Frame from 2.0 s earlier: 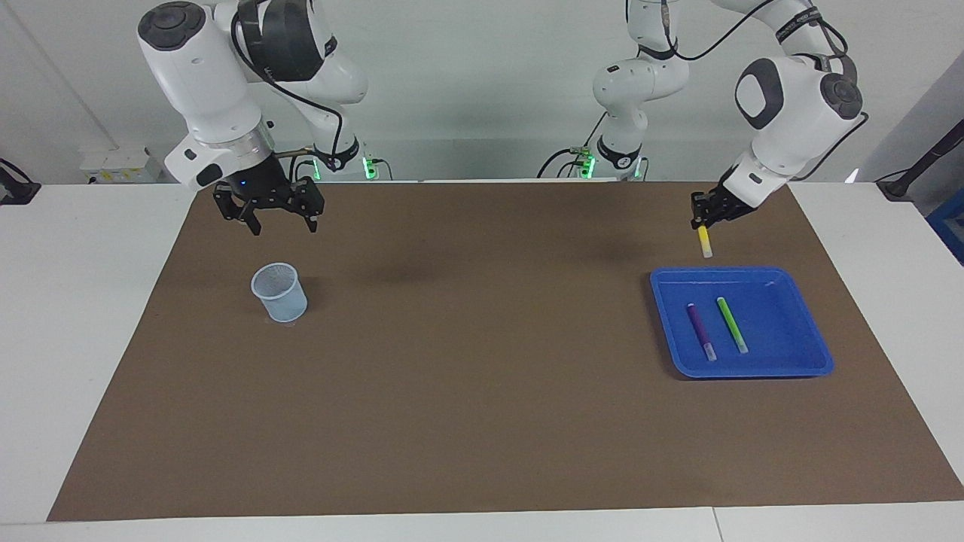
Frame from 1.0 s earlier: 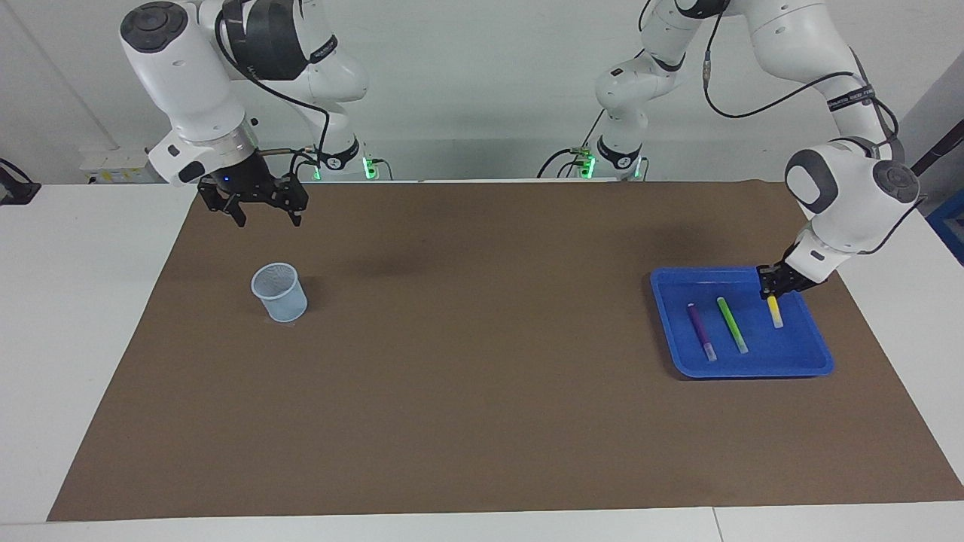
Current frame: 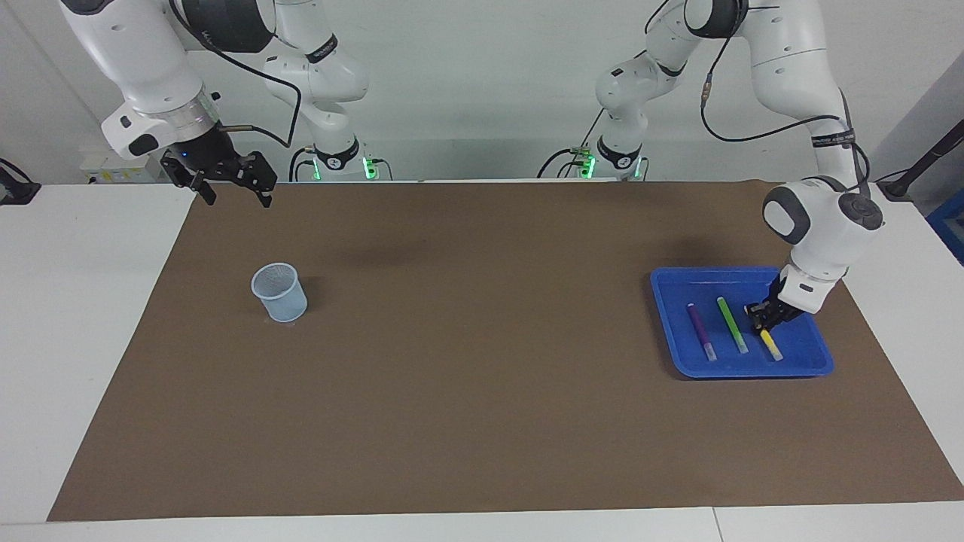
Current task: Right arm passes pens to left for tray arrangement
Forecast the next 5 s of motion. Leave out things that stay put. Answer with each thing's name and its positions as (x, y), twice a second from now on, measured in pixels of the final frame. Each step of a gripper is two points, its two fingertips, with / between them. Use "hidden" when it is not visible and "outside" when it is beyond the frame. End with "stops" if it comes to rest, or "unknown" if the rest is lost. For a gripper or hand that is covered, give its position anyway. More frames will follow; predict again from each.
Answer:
robot's left gripper: (758, 333)/(766, 331) (750, 335)/(778, 331) (755, 324)/(793, 319) (752, 298)/(796, 293) (726, 262)/(773, 256) (715, 217)/(764, 212) (702, 198)/(752, 195) (707, 186)/(757, 183) (714, 180)/(764, 177) (723, 179)/(772, 176) (729, 180)/(778, 175)

